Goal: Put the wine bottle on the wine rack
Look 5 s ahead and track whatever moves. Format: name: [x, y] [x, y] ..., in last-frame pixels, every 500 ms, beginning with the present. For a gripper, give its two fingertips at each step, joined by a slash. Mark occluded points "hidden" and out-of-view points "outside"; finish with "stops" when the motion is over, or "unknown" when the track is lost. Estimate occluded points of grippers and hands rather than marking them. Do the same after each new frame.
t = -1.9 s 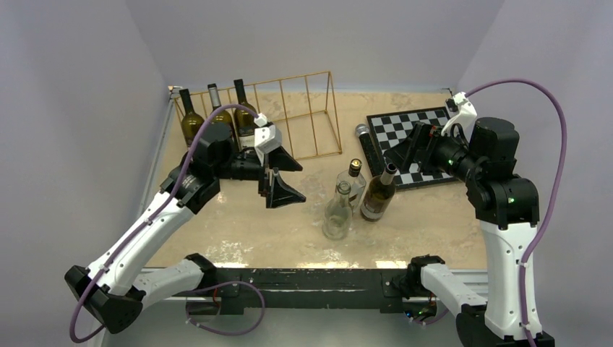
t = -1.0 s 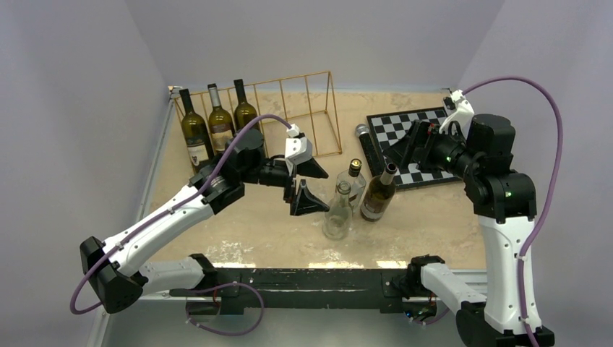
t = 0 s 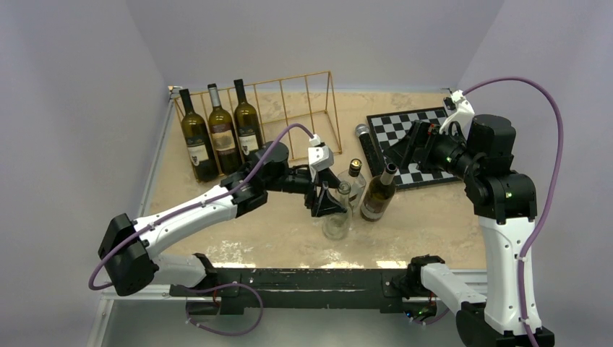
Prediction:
empty clear glass bottle: [338, 213] [339, 213] [334, 214] [301, 191] [278, 147] [277, 139] [276, 131] [276, 130] [276, 131] [275, 129] [275, 125]
robot's left gripper: [343, 187]/[347, 209] [349, 188]/[352, 199] [342, 185]/[346, 194] [305, 154]/[313, 161] [273, 108]/[284, 111] [268, 101]/[278, 102] [265, 95]/[275, 95] [267, 93]/[277, 93] [264, 92]/[274, 92] [264, 100]/[276, 99] [254, 94]/[279, 93]
robot's right gripper: [385, 151]/[411, 152] [385, 152]/[411, 153] [385, 152]/[411, 153] [385, 152]/[411, 153] [386, 153]/[413, 153] [388, 154]/[415, 154] [389, 155]/[416, 154] [389, 158]/[416, 158] [389, 159]/[416, 160] [390, 159]/[418, 160] [393, 160]/[421, 160]

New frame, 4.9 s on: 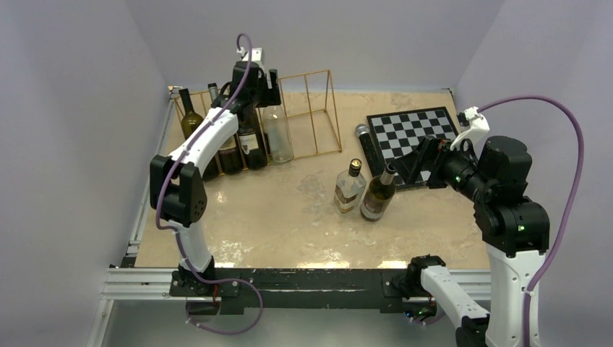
clear liquor bottle with gold label: [350, 188] [350, 188] [350, 188] [350, 188] [350, 187] [350, 186] [344, 181] [324, 160] [305, 127] stops
robot's left gripper: [256, 96]/[279, 95] [276, 97]/[298, 105] [332, 139]/[341, 163] [351, 152]/[357, 175] [353, 159]/[362, 178] [357, 163]/[360, 170] [354, 160]/[358, 167] [325, 131]/[334, 135] [298, 96]/[308, 98] [297, 101]/[306, 102] [291, 97]/[300, 97]

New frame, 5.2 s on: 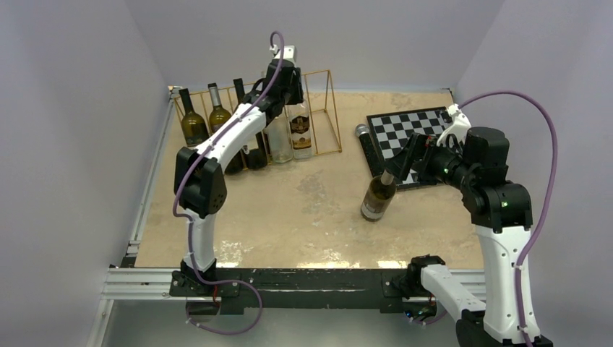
olive-brown wine bottle: [379, 195] [379, 195] [379, 195] [379, 195] [379, 195] [379, 194] [379, 193] [367, 176] [347, 142] [335, 122] [331, 120]
robot's left gripper: [294, 94]/[302, 93] [291, 90]/[299, 90] [289, 95]/[300, 94] [283, 97]/[309, 94] [272, 77]/[300, 75] [252, 91]/[281, 92] [242, 105]/[272, 105] [211, 106]/[245, 110] [210, 117]/[244, 123] [202, 106]/[237, 107] [206, 92]/[241, 92]
robot's right gripper: [385, 163]/[412, 165] [385, 164]/[411, 166] [385, 166]/[412, 168] [387, 167]/[414, 167] [382, 175]/[406, 170] [381, 170]/[400, 165] [384, 171]/[391, 169] [382, 155]/[390, 153] [349, 108]/[357, 105] [331, 92]/[339, 90] [326, 93]/[333, 90]

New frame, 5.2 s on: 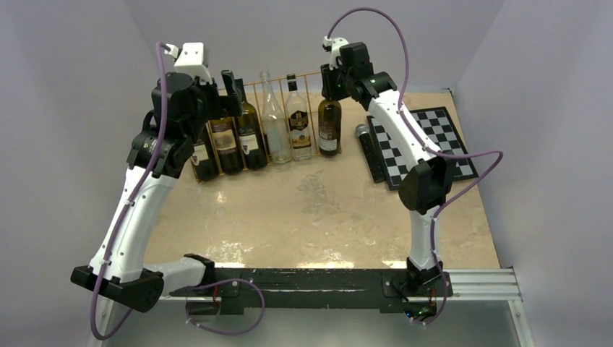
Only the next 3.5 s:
robot's left gripper: [204, 93]/[239, 92] [206, 94]/[240, 93] [206, 96]/[240, 94] [207, 99]/[240, 96] [209, 103]/[242, 101] [199, 138]/[232, 137] [177, 153]/[213, 152] [181, 154]/[216, 153]
robot's right gripper: [324, 93]/[331, 91] [323, 93]/[330, 90] [318, 99]/[326, 96] [317, 99]/[327, 95] [326, 82]/[348, 76] [373, 117]/[402, 114] [414, 134]/[448, 134] [412, 144]/[445, 144]

